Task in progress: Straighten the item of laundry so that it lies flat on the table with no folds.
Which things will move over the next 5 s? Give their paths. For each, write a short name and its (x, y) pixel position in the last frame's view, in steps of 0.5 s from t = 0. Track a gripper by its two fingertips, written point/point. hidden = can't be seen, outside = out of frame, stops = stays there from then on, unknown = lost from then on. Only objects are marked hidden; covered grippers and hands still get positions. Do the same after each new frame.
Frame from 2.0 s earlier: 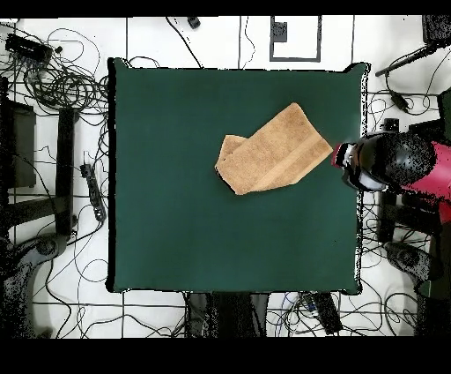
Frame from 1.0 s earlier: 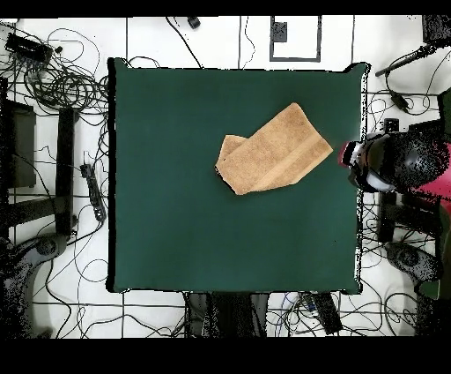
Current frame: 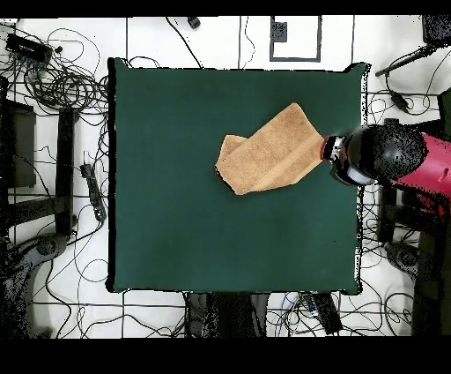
gripper: (331, 150)/(347, 155) (317, 146)/(334, 150) (300, 141)/(316, 144) (268, 133)/(284, 135) (249, 130)/(266, 132) (260, 130)/(277, 133) (290, 133)/(306, 137) (299, 129)/(316, 134) (299, 129)/(316, 134) (300, 129)/(316, 134) (306, 136)/(323, 141)

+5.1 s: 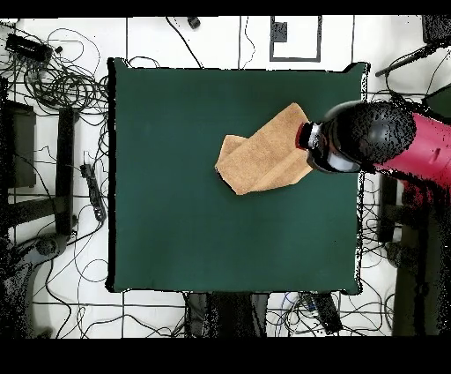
gripper: (309, 142)/(326, 147) (312, 149)/(329, 154) (317, 135)/(334, 140) (312, 120)/(327, 125) (304, 118)/(319, 123) (300, 110)/(315, 114) (292, 103)/(308, 107) (287, 100)/(303, 104) (291, 100)/(306, 104) (301, 100)/(316, 104) (300, 103)/(315, 107)

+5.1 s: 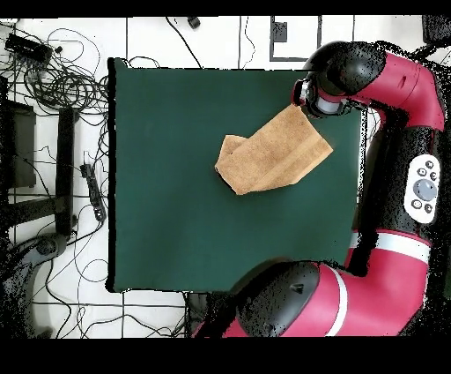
gripper: (300, 103)/(315, 107) (298, 102)/(313, 107) (291, 101)/(306, 105) (288, 101)/(303, 105) (288, 103)/(303, 107) (290, 103)/(304, 108) (284, 110)/(297, 114) (279, 115)/(292, 119) stops

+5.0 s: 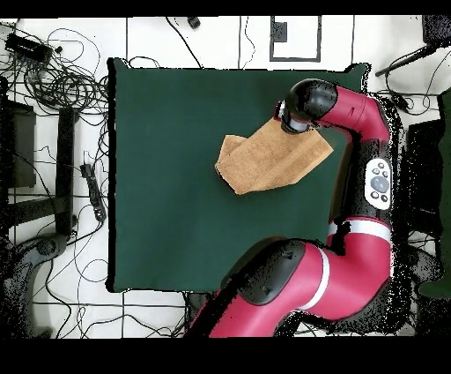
gripper: (279, 117)/(292, 120) (280, 116)/(293, 120) (281, 114)/(294, 118) (281, 114)/(294, 118) (281, 114)/(294, 118) (282, 118)/(295, 122) (286, 121)/(298, 125) stops

